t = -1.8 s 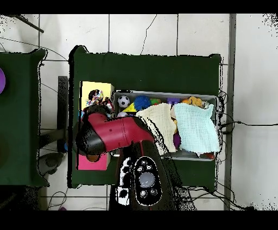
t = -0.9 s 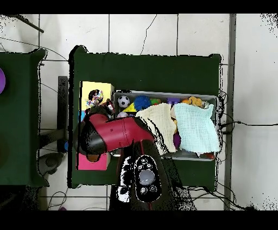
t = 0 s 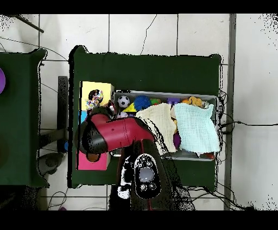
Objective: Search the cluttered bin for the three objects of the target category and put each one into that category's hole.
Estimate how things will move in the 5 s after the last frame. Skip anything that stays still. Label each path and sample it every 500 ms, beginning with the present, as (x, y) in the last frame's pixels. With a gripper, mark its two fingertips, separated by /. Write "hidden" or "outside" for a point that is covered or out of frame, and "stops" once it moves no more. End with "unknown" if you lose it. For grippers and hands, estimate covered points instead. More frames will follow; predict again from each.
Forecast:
gripper: (101, 104)/(110, 100) (100, 103)/(109, 100) (104, 100)/(113, 97) (106, 95)/(116, 93) (95, 92)/(105, 90) (86, 94)/(96, 92) (85, 96)/(94, 94) (90, 100)/(99, 98) (94, 108)/(102, 105) (93, 105)/(101, 102) (93, 104)/(101, 101)

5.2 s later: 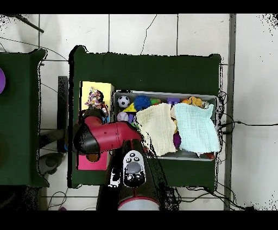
gripper: (93, 104)/(101, 101) (95, 106)/(103, 103) (98, 107)/(107, 104) (93, 102)/(103, 99) (85, 100)/(95, 98) (86, 100)/(86, 100) (86, 98)/(86, 98) (89, 92)/(89, 92) (95, 85)/(95, 85) (103, 85)/(103, 85) (106, 84)/(106, 84)

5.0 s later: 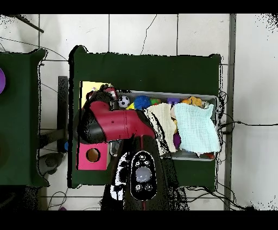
gripper: (106, 84)/(106, 84) (108, 83)/(108, 83) (103, 80)/(103, 80) (100, 84)/(100, 84) (99, 89)/(99, 89) (100, 93)/(100, 93) (100, 93)/(100, 93) (100, 93)/(100, 93) (99, 97)/(99, 97) (99, 99)/(99, 99) (99, 100)/(99, 100)

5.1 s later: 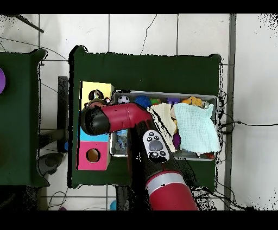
gripper: (99, 100)/(99, 100) (98, 100)/(98, 100) (98, 100)/(98, 100) (98, 98)/(98, 98) (99, 96)/(99, 96) (97, 97)/(97, 97) (94, 94)/(94, 94) (98, 96)/(98, 96) (104, 104)/(104, 104) (109, 107)/(109, 107) (108, 109)/(108, 109)

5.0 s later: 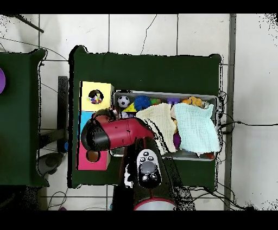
gripper: (109, 108)/(109, 108) (102, 111)/(102, 111) (90, 110)/(90, 110) (84, 108)/(84, 108) (80, 109)/(80, 109) (85, 109)/(85, 109) (92, 108)/(92, 108) (94, 110)/(94, 110) (95, 110)/(95, 110) (95, 109)/(95, 109) (94, 105)/(94, 105)

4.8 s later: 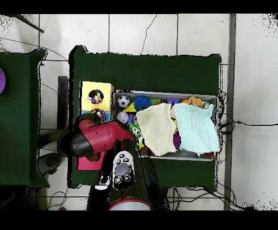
gripper: (95, 109)/(95, 109) (91, 98)/(91, 98) (94, 92)/(94, 92) (99, 92)/(99, 92) (105, 94)/(105, 94) (133, 91)/(133, 91) (150, 98)/(150, 98) (148, 100)/(148, 100) (144, 105)/(144, 105) (144, 108)/(144, 108) (143, 107)/(143, 107)

